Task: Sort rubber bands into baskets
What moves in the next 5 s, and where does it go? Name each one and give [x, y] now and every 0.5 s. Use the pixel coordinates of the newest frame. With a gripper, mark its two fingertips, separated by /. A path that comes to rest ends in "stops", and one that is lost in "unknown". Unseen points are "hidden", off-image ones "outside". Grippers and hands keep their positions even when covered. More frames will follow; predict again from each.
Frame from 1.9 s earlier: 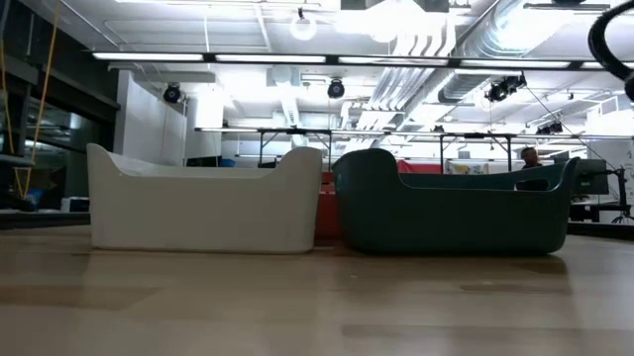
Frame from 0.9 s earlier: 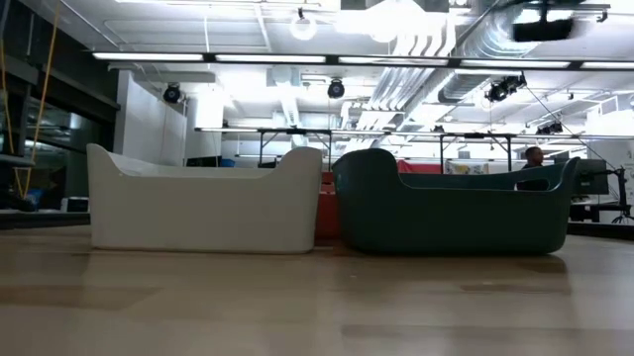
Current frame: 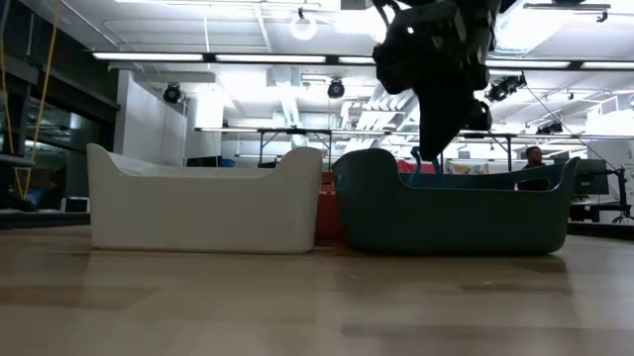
dark rubber band: hidden hidden hidden hidden hidden hidden hidden hidden hidden [373, 117] [428, 145]
robot's left gripper: outside outside [217, 2]/outside [213, 12]/outside [212, 15]/[223, 3] [212, 15]/[222, 4] [212, 15]/[222, 4] [212, 15]/[222, 4] [212, 15]/[222, 4] [208, 21]/[218, 11] [212, 30]/[222, 18]
robot's right gripper: [429, 159]/[429, 159] [409, 123]/[426, 148] [307, 132]/[330, 144] [314, 189]/[334, 195] [318, 205]/[339, 208] [326, 219]/[343, 221] [323, 225]/[340, 227] [332, 226]/[334, 226] [327, 178]/[327, 178] [371, 122]/[371, 122] [487, 161]/[487, 161]

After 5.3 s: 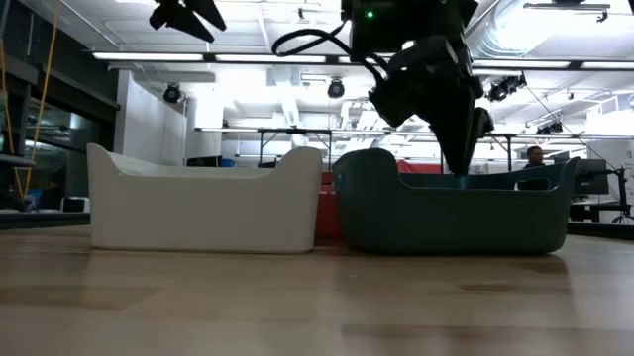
robot's left gripper: [213, 40]/[224, 30] [204, 107]/[217, 103] [160, 215]/[179, 215] [163, 226]/[175, 226] [191, 187]/[191, 187] [286, 80]/[286, 80] [381, 100]/[382, 99] [384, 126]/[400, 113] [196, 180]/[212, 178] [180, 211]/[200, 203] [180, 217]/[200, 210]
robot's right gripper: [460, 172]/[463, 175] [422, 132]/[432, 149] [399, 130]/[413, 142] [391, 128]/[406, 141] [394, 118]/[407, 133] [385, 68]/[404, 82] [386, 69]/[405, 81] [386, 68]/[404, 81] [396, 75]/[414, 86] [379, 96]/[402, 111] [378, 94]/[403, 110]

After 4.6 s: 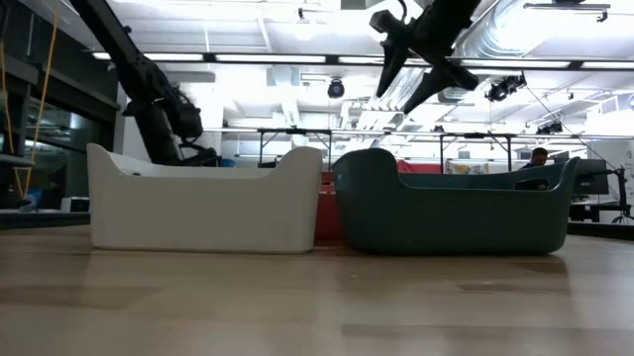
robot's left gripper: [179, 211]/[199, 203] [180, 218]/[201, 212] [177, 223]/[198, 219] [172, 231]/[191, 231] [187, 222]/[187, 222] [266, 122]/[266, 122] [389, 78]/[389, 78] [376, 163]/[384, 151] [333, 67]/[344, 42] [231, 16]/outside [210, 43]/[220, 19]
robot's right gripper: [380, 99]/[404, 114] [378, 93]/[402, 109] [378, 86]/[402, 104] [378, 77]/[404, 97] [377, 75]/[403, 95] [371, 59]/[396, 76] [369, 19]/[391, 37] [419, 43]/[443, 54] [447, 111]/[474, 113] [441, 184]/[464, 193] [436, 211]/[459, 214]

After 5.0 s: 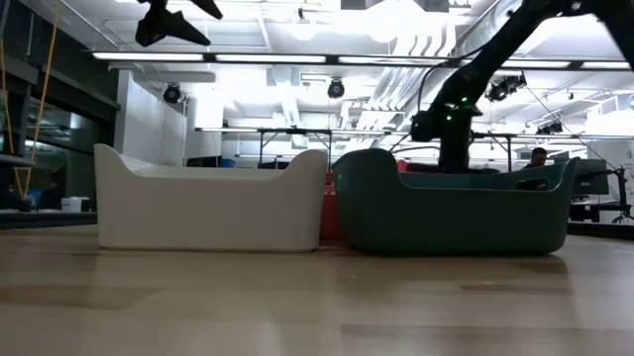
robot's left gripper: [210, 43]/[220, 19] [206, 47]/[216, 23] [206, 47]/[215, 24] [208, 44]/[218, 20] [233, 32]/[243, 7] [249, 32]/[260, 6] [249, 29]/[260, 1] [249, 29]/[259, 2] [249, 30]/[259, 3] [249, 29]/[260, 2] [252, 24]/outside
robot's right gripper: [436, 211]/[459, 214] [439, 230]/[463, 231] [451, 235]/[461, 234] [464, 209]/[464, 209] [429, 110]/[429, 110] [451, 148]/[452, 149] [512, 106]/[522, 129] outside outside outside outside

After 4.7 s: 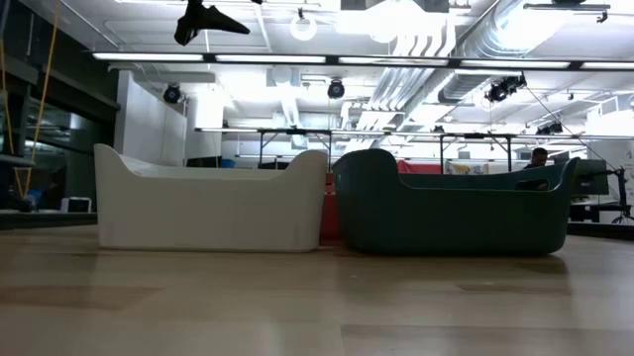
robot's left gripper: [249, 29]/[260, 2] [255, 6]/outside outside outside outside outside outside outside outside outside outside
robot's right gripper: outside outside [461, 126]/[461, 126] [430, 154]/[446, 167] [420, 149]/[438, 168] [417, 151]/[435, 168] [415, 150]/[436, 168] [412, 151]/[434, 168] stops

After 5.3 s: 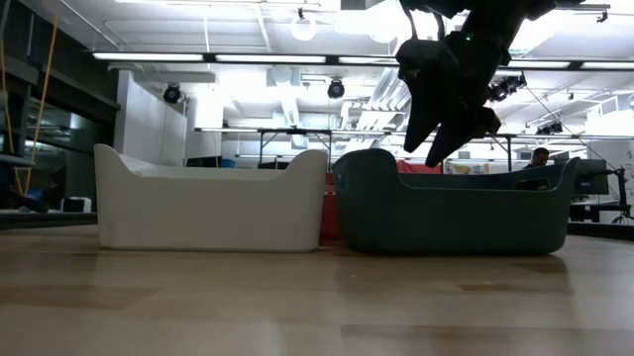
robot's left gripper: outside outside outside [270, 60]/[270, 60] [440, 127]/[440, 127] [380, 149]/[388, 141] [166, 117]/[156, 99] outside outside outside outside
robot's right gripper: [409, 153]/[429, 167] [408, 154]/[429, 166] [409, 151]/[429, 166] [413, 66]/[430, 95] [408, 52]/[426, 78] [408, 53]/[426, 78] [410, 52]/[428, 75] [413, 65]/[431, 85] [417, 70]/[436, 89] stops

